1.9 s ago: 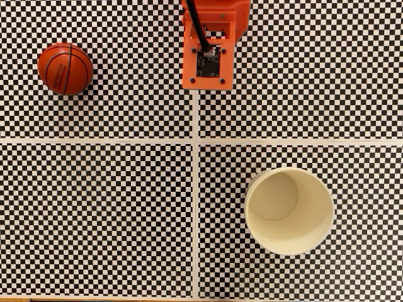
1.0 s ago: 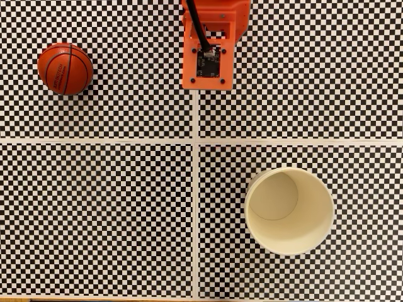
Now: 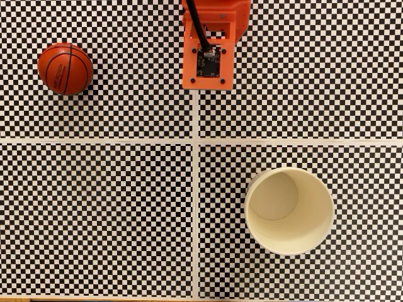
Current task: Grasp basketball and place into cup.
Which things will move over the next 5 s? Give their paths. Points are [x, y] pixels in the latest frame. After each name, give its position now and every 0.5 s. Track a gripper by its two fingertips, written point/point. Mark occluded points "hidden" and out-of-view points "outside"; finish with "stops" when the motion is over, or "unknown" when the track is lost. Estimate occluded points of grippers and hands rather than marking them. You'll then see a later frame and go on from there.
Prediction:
orange robot gripper: [199, 68]/[212, 69] [199, 68]/[212, 69] [199, 68]/[212, 69] [199, 68]/[212, 69] [200, 68]/[212, 69] [200, 68]/[212, 69] [196, 74]/[209, 75] [190, 84]/[204, 87] [143, 95]/[160, 101] [63, 76]/[81, 81] [31, 57]/[50, 66]

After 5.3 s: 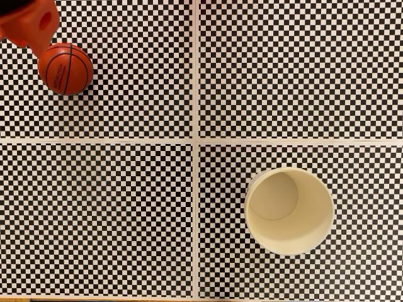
small orange basketball: [65, 69] [65, 69] [65, 69] [66, 69] [66, 70] [67, 70] [75, 77] [67, 98] [78, 136] [146, 167] [214, 198]
orange robot gripper: [21, 47]/[40, 58] [26, 49]/[61, 66] [31, 51]/[80, 73] [37, 53]/[89, 79] [41, 55]/[90, 82] [45, 58]/[91, 86] [55, 64]/[92, 90] [46, 83]/[83, 112] [55, 125]/[98, 151] [121, 163]/[170, 181] [187, 202]/[243, 211]

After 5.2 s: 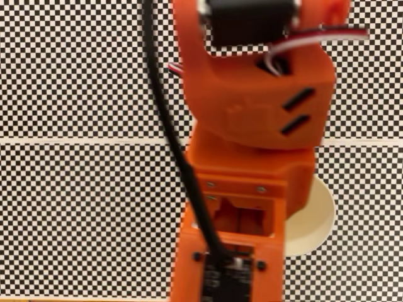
small orange basketball: [242, 210] [281, 214] [300, 214] [303, 215] [283, 208] [271, 203] stops
orange robot gripper: [213, 217]/[272, 223] [251, 223]/[310, 226] [270, 225]/[326, 230] [273, 230]/[334, 234] [255, 228]/[335, 234] [240, 232]/[322, 241] [214, 228]/[278, 237] [200, 164]/[255, 172] [187, 99]/[232, 106] [205, 52]/[239, 60] [209, 125]/[231, 126]

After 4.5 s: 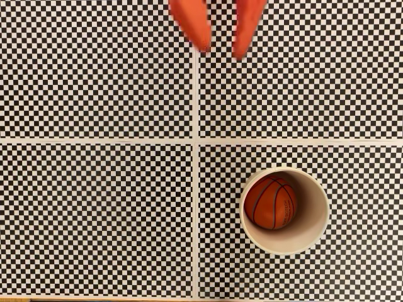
orange robot gripper: [205, 52]/[239, 60] [209, 125]/[231, 126] [198, 124]/[216, 125] [196, 92]/[211, 93] [201, 72]/[214, 72] [203, 69]/[215, 69] stops

